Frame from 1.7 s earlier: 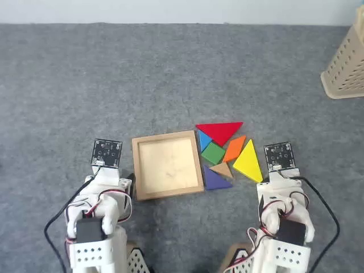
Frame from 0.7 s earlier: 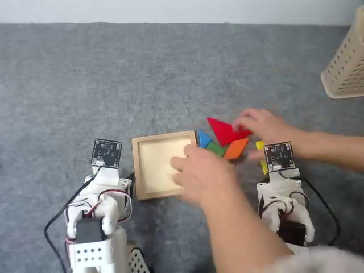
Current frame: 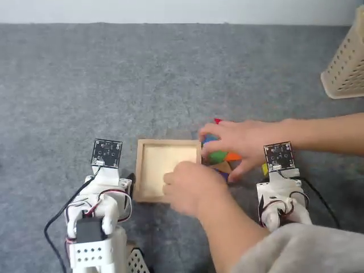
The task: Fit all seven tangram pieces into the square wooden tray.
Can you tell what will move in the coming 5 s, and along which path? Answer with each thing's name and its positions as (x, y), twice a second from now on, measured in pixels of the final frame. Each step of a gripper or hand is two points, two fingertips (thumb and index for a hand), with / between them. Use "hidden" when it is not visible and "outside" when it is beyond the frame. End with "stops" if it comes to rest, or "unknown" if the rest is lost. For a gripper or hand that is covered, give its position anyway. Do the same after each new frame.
square wooden tray: (168, 171) (177, 170) (187, 169) (193, 167) (194, 165) (198, 166) (214, 171) stops
large red triangle: (235, 131) (238, 130) (241, 129) (243, 129) (245, 130) (248, 129) stops
orange parallelogram: (237, 151) (242, 151) (247, 150) (250, 149) (250, 149) (250, 152) (252, 154) stops
green square: (217, 153) (194, 148) (171, 142) (151, 146) (140, 162) (139, 161) (135, 161) stops
small blue triangle: (209, 141) (185, 153) (162, 165) (147, 174) (146, 178) (145, 178) (143, 179) stops
small tan triangle: (222, 168) hidden hidden hidden hidden (217, 164) hidden hidden (153, 163) stops
medium purple triangle: (219, 179) (226, 179) (233, 180) (238, 181) hidden (201, 156) (165, 151) (164, 155) stops
hand on the left: (195, 168)/(179, 165) (200, 168)/(192, 159) (205, 167)/(206, 152) (216, 162)/(224, 147) (228, 153)/(234, 147) (197, 156)/(188, 155) (159, 153)/(147, 150) (168, 140)/(157, 133) (192, 114)/(185, 106) outside outside
hand on the right: (230, 180)/(203, 155) (206, 165)/(181, 147) (182, 150)/(158, 139) (173, 140)/(151, 136) (190, 137)/(170, 138) (213, 138)/(193, 128) (202, 142)/(184, 132) (205, 94)/(197, 88) (264, 24)/(257, 7) outside outside

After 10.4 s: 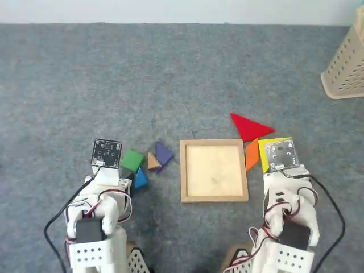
orange parallelogram: (252, 154) (252, 154) (252, 154) (252, 154) (251, 155) (251, 155) (251, 155) (251, 157) (252, 160) (253, 163) (254, 164)
right gripper: (274, 178)/(280, 177) (269, 159)/(276, 158) (264, 144)/(272, 143) (259, 136)/(270, 138) (262, 137)/(275, 139) (267, 138)/(280, 141) (258, 142)/(273, 145) (255, 143)/(272, 146) (254, 146)/(271, 148) (254, 148)/(272, 150) (258, 148)/(276, 151)

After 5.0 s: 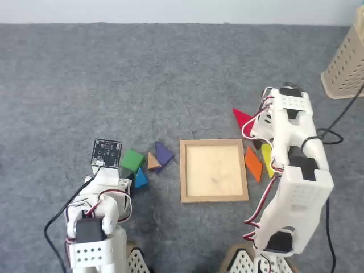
large yellow triangle: (275, 153) (279, 153) (279, 153) (279, 153) (279, 152) (279, 152) (279, 152) (279, 152) (279, 151) (279, 147) (275, 143)
right gripper: (258, 148)/(276, 151) (270, 140)/(289, 145) (267, 138)/(289, 142) (267, 139)/(291, 143) (267, 139)/(292, 144) (266, 141)/(293, 146) (264, 143)/(292, 147) (264, 144)/(291, 147) (264, 144)/(289, 148) (264, 142)/(288, 146) (260, 138)/(284, 140)

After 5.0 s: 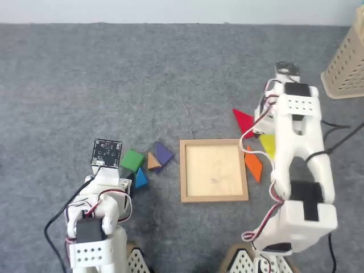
large yellow triangle: (275, 143) (239, 143) hidden (209, 154) (207, 156) (207, 156) (208, 155) (211, 153) stops
right gripper: (260, 138)/(284, 140) (224, 148)/(241, 136) (211, 164)/(211, 142) (213, 165)/(209, 144) (214, 162)/(217, 141) (218, 159)/(233, 147) (217, 165)/(229, 157) (218, 164)/(229, 156) (219, 162)/(229, 155) (233, 145)/(246, 137) (246, 134)/(259, 124)

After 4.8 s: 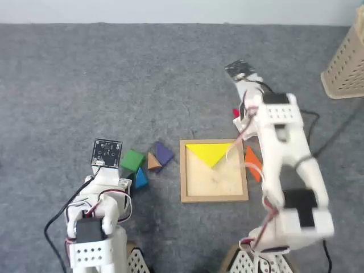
large red triangle: (251, 125) (251, 125) (254, 125) (271, 134) (278, 138) (277, 136) (279, 135) (280, 135) (279, 136) stops
right gripper: (243, 134)/(257, 125) (249, 135)/(263, 122) (251, 135)/(263, 121) (262, 130)/(278, 123) (269, 127)/(285, 133) (269, 126)/(284, 140) (270, 123)/(284, 141) (273, 121)/(285, 142) (274, 123)/(286, 142) (275, 123)/(294, 134) (269, 125)/(290, 138)

